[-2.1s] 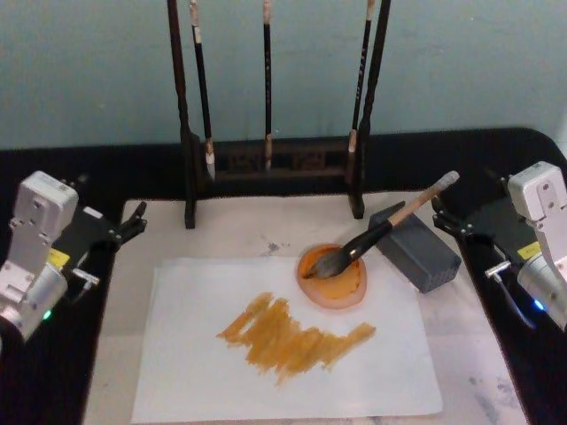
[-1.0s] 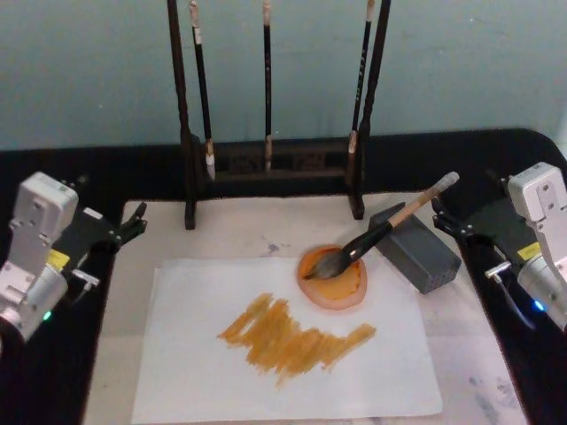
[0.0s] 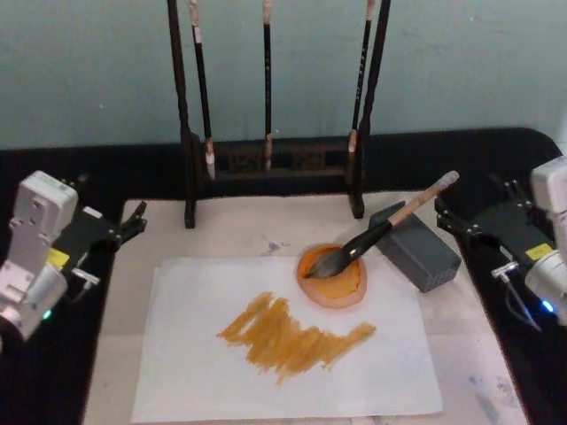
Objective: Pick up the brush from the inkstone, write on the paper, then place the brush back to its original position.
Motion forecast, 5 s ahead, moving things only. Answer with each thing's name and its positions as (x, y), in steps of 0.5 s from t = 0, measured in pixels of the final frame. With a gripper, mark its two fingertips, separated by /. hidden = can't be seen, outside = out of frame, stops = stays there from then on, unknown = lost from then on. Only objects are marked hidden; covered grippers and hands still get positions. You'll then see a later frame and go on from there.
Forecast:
large calligraphy brush with wooden handle: (380, 228) (380, 228) (380, 228) (380, 228) (380, 228) (380, 228) (380, 228) (380, 228) (380, 227) (380, 226) (381, 215)
robot's right gripper: (438, 199)/(490, 175) (457, 205)/(496, 211) (461, 195)/(487, 212) (435, 173)/(456, 195) (426, 162)/(441, 191) (426, 168)/(441, 198) (426, 166)/(441, 196) (429, 172)/(437, 190) (433, 180)/(436, 185) (433, 180)/(436, 185) (433, 167)/(435, 173)

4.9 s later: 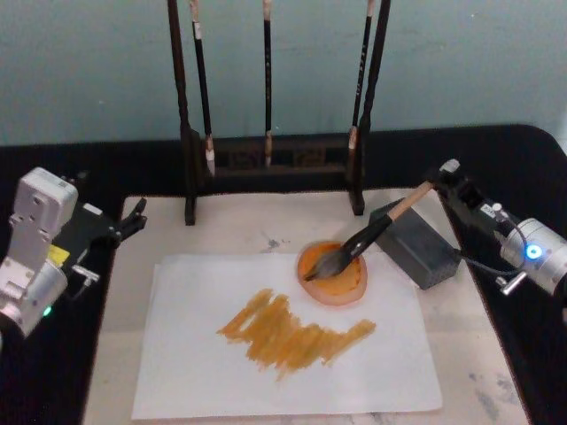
large calligraphy brush with wooden handle: (381, 221) (380, 191) (361, 189) (343, 218) (328, 265) (327, 261) (327, 257) (328, 250) (301, 253) (279, 273) (294, 265)
robot's right gripper: (432, 172)/(435, 177) (428, 131)/(431, 135) (388, 117)/(394, 116) (353, 154)/(359, 147) (328, 203)/(333, 193) (311, 212)/(317, 203) (324, 196)/(330, 187) (325, 189)/(331, 180) (297, 188)/(303, 179) (271, 219)/(277, 209) (291, 208)/(296, 198)

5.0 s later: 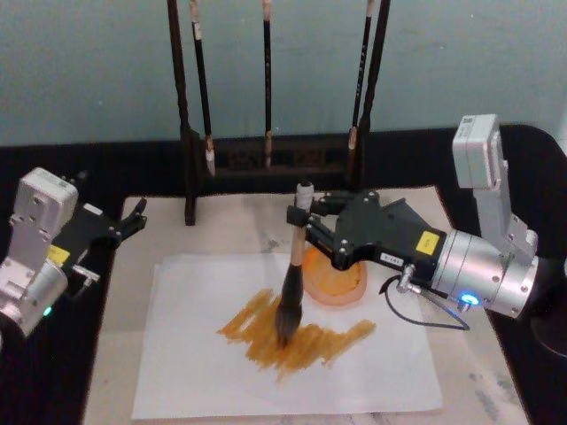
large calligraphy brush with wooden handle: (294, 265) (305, 256) (313, 221) (339, 206) (365, 191) (391, 175) (389, 191) (387, 207) (385, 215) stops
robot's right gripper: (291, 208)/(296, 198) (301, 199)/(307, 190) (323, 153)/(330, 147) (403, 86)/(408, 89) (439, 94)/(442, 100) (447, 117)/(450, 122) (447, 146)/(450, 152) (441, 162)/(444, 168) (438, 169)/(441, 174) (436, 174)/(439, 179) (431, 169)/(434, 174)

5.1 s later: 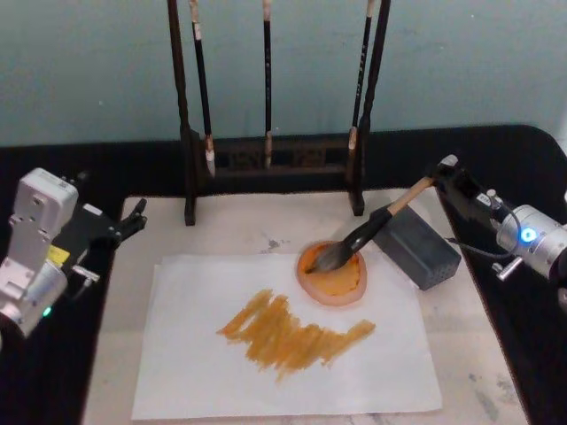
robot's right gripper: (431, 168)/(434, 174) (431, 172)/(434, 178) (433, 177)/(436, 183) (431, 174)/(436, 184) (427, 165)/(439, 192) (426, 161)/(441, 195) (440, 165)/(454, 201) (461, 163)/(481, 194) (449, 133)/(495, 136) (413, 179)/(466, 167) (401, 204)/(453, 190)

